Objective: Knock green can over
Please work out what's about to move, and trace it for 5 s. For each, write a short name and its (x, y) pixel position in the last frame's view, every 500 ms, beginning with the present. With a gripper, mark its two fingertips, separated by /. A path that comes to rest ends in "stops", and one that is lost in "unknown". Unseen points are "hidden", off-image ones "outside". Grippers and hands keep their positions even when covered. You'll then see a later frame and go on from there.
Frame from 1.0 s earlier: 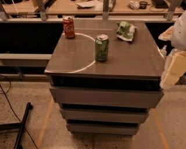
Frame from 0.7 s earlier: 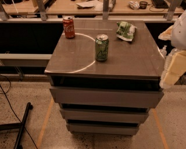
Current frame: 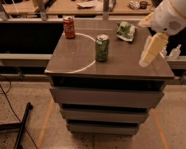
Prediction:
green soda can: (102, 48) (102, 48) (102, 48) (102, 48) (102, 48) (102, 48) (102, 48) (102, 48) (102, 48) (100, 50) (99, 51)
robot gripper: (142, 64)/(139, 24) (121, 51)/(119, 16) (107, 47)/(106, 16) (98, 48)/(100, 21) (95, 49)/(99, 27) (101, 49)/(105, 30) (106, 50)/(109, 30) (107, 52)/(110, 29) (106, 54)/(109, 29) (100, 52)/(102, 33) (94, 49)/(95, 38)

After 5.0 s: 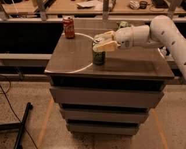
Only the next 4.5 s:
green soda can: (99, 51) (102, 48) (104, 46) (113, 45) (116, 46) (116, 47) (117, 48) (114, 50) (109, 54) (109, 54)
robot gripper: (94, 49)/(95, 38) (96, 46)/(97, 36) (99, 43)/(99, 33) (104, 45)/(105, 34) (106, 46)/(107, 36) (106, 48)/(107, 37) (107, 50)/(108, 39) (107, 53)/(108, 36) (109, 60)/(111, 27) (110, 61)/(110, 29)

